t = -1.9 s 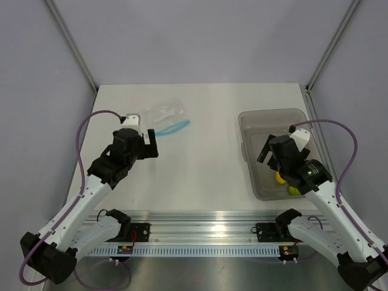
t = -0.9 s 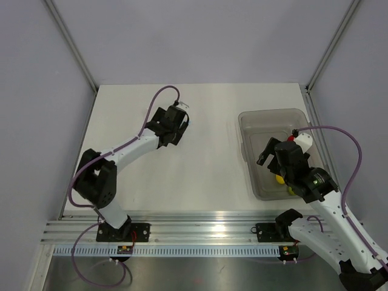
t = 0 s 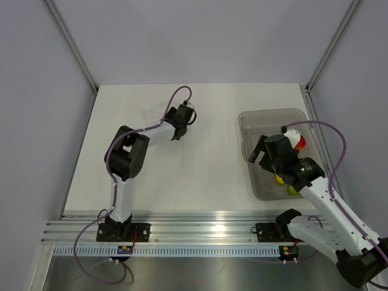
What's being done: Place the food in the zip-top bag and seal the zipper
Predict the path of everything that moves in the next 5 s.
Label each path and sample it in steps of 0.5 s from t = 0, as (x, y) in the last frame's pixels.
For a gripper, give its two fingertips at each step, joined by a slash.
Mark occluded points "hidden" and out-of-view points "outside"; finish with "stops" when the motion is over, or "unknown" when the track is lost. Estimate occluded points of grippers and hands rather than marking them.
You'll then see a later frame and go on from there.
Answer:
clear zip-top bag with blue zipper: (166, 118) (178, 136) (190, 154) (188, 155) (187, 154) (186, 153) (183, 151) (180, 149) (179, 150) (201, 147) (208, 145)
robot's left gripper: (162, 123)/(169, 128) (172, 124)/(172, 124) (195, 163)/(197, 164) (182, 157)/(198, 164) (181, 162)/(195, 172) (185, 161)/(193, 168) (186, 155)/(195, 162) (185, 155)/(191, 161) (187, 154)/(187, 154) (201, 149)/(201, 149) (209, 148)/(209, 148)
robot's right gripper: (252, 155)/(273, 164) (252, 155)/(272, 165) (251, 158)/(270, 169) (253, 160)/(272, 171) (253, 162)/(271, 173) (254, 163)/(272, 174) (252, 163)/(271, 174) (252, 163)/(271, 174) (253, 164)/(272, 175) (241, 149)/(259, 158) (216, 144)/(235, 150)

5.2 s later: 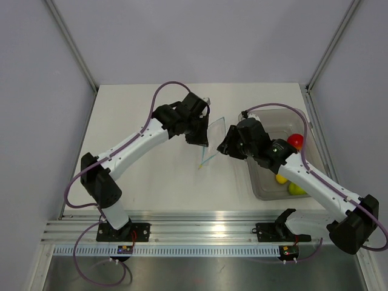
clear zip-top bag with blue zipper: (210, 144) (217, 148) (219, 153) (219, 154) (217, 153) (212, 151) (205, 147) (203, 147) (204, 148) (207, 149) (212, 150)
yellow mango: (286, 173) (286, 173) (286, 173) (286, 173) (286, 173) (286, 173) (286, 173) (286, 173) (286, 172) (285, 167) (277, 153)
robot's left gripper: (208, 145)/(208, 145) (203, 150)/(203, 150) (203, 149)/(209, 150) (206, 153)/(209, 153) (206, 155)/(206, 155) (201, 148)/(201, 148) (199, 143)/(199, 143) (198, 144)/(198, 144) (199, 144)/(199, 144) (201, 146)/(201, 146) (209, 147)/(209, 147)
robot's right gripper: (218, 148)/(227, 151) (235, 149)/(235, 149) (234, 152)/(234, 152) (231, 152)/(231, 152) (231, 153)/(231, 153) (238, 146)/(256, 152) (260, 150)/(281, 158) (279, 156)/(298, 170) (280, 164)/(295, 179) (280, 164)/(289, 173) (277, 148)/(287, 158)

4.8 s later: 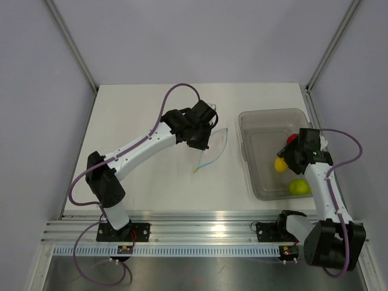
clear zip-top bag with blue zipper: (210, 150) (218, 150) (217, 152) (219, 154) (220, 156) (220, 157) (222, 158) (224, 158) (224, 158) (224, 151) (221, 144)
yellow mango: (284, 162) (262, 137) (226, 141) (226, 139) (228, 138) (230, 137) (231, 138) (228, 147) (224, 158) (226, 152) (224, 146)
robot's left gripper: (205, 148)/(205, 148) (213, 148)/(213, 148) (216, 147)/(216, 147) (218, 150)/(218, 150) (217, 152)/(217, 152) (220, 152)/(220, 152) (222, 151)/(222, 151) (224, 149)/(224, 149) (223, 147)/(223, 147) (221, 148)/(221, 148) (202, 138)/(202, 138)
robot's right gripper: (280, 156)/(290, 166) (256, 136)/(267, 143) (220, 143)/(232, 147) (221, 141)/(233, 145) (219, 141)/(231, 145) (223, 140)/(235, 145) (227, 140)/(239, 143) (226, 144)/(240, 147) (233, 141)/(247, 144) (240, 153)/(241, 154) (239, 142)/(239, 142)

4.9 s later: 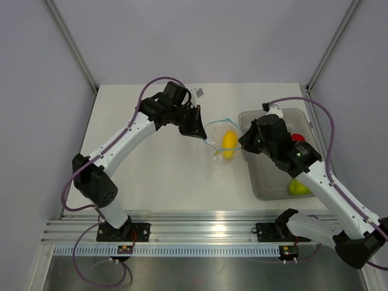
clear zip-top bag with blue zipper: (224, 142) (208, 156) (213, 151) (212, 153) (211, 155) (209, 157) stops
yellow mango: (229, 144) (202, 156) (211, 151) (211, 153) (210, 155) (210, 156) (209, 157) (205, 159) (204, 155) (200, 157) (204, 157)
green pear: (299, 187) (299, 187) (299, 187) (299, 187) (298, 187) (292, 186) (285, 185) (280, 184) (274, 188) (265, 186) (265, 185)
robot's left gripper: (206, 137)/(206, 137) (204, 151)/(204, 151) (207, 146)/(207, 146) (207, 152)/(207, 152) (206, 154)/(206, 154) (203, 156)/(203, 156) stops
robot's right gripper: (240, 140)/(240, 140) (228, 148)/(244, 152) (284, 125)/(301, 137) (293, 151)/(308, 164) (293, 173)/(306, 188) (301, 174)/(311, 190) (286, 170)/(297, 186) (274, 161)/(287, 176) (273, 170)/(286, 187) (257, 177)/(273, 191) (259, 177)/(273, 189)

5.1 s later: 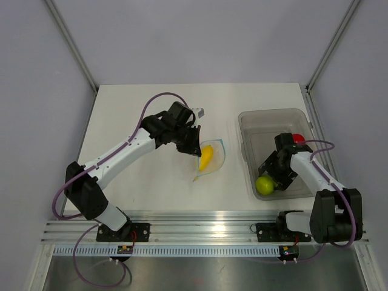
clear zip-top bag with blue zipper: (208, 158) (207, 159) (210, 160) (219, 166) (228, 163) (230, 162) (227, 165) (232, 163) (226, 164) stops
yellow mango: (206, 158) (203, 158) (206, 159) (213, 164) (222, 163) (225, 160) (226, 165) (226, 162) (219, 163) stops
green pear: (266, 185) (270, 179) (271, 177) (276, 166) (270, 147) (253, 152) (244, 160) (236, 164) (228, 167) (227, 169) (226, 170)
robot's left gripper: (201, 155)/(201, 155) (201, 155)/(201, 155) (202, 156)/(202, 156) (216, 162)/(216, 162) (224, 158)/(224, 158) (228, 156)/(228, 156) (231, 157)/(231, 157) (232, 153)/(232, 153) (226, 154)/(226, 154) (224, 156)/(224, 156) (223, 158)/(223, 158)
robot's right gripper: (261, 176)/(275, 189) (265, 169)/(281, 181) (265, 171)/(279, 181) (275, 157)/(289, 169) (266, 136)/(282, 146) (246, 140)/(261, 147) (239, 150)/(255, 158) (247, 146)/(268, 155) (281, 142)/(300, 154) (286, 138)/(305, 147) (289, 139)/(307, 147)

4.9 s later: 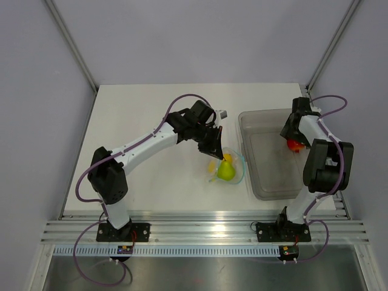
clear zip-top bag with blue zipper: (226, 166) (225, 166) (224, 167) (229, 162) (233, 163) (230, 157) (230, 156) (237, 167) stops
yellow mango: (220, 163) (220, 162) (220, 162) (222, 159) (225, 160) (223, 153) (223, 150) (228, 165) stops
green pear: (226, 170) (226, 171) (225, 171) (230, 166) (235, 166) (231, 161) (231, 159) (239, 168) stops
red pomegranate: (296, 142) (295, 142) (296, 135) (271, 136) (249, 147) (246, 162) (248, 163) (254, 159) (251, 158) (250, 161) (250, 167)
robot's left gripper: (223, 158)/(223, 158) (223, 158)/(223, 158) (222, 159)/(222, 159) (226, 154)/(226, 154) (233, 150)/(233, 150) (240, 148)/(240, 148) (244, 147)/(244, 147) (244, 156)/(244, 156) (238, 162)/(238, 162) (242, 158)/(242, 158) (242, 158)/(242, 158)
robot's right gripper: (289, 139)/(308, 147) (287, 139)/(305, 147) (289, 134)/(305, 142) (273, 131)/(289, 139) (240, 147)/(256, 149) (239, 165)/(254, 170) (241, 162)/(256, 167) (248, 157)/(264, 164) (244, 156)/(259, 163) (242, 159)/(258, 166) (246, 157)/(265, 166)

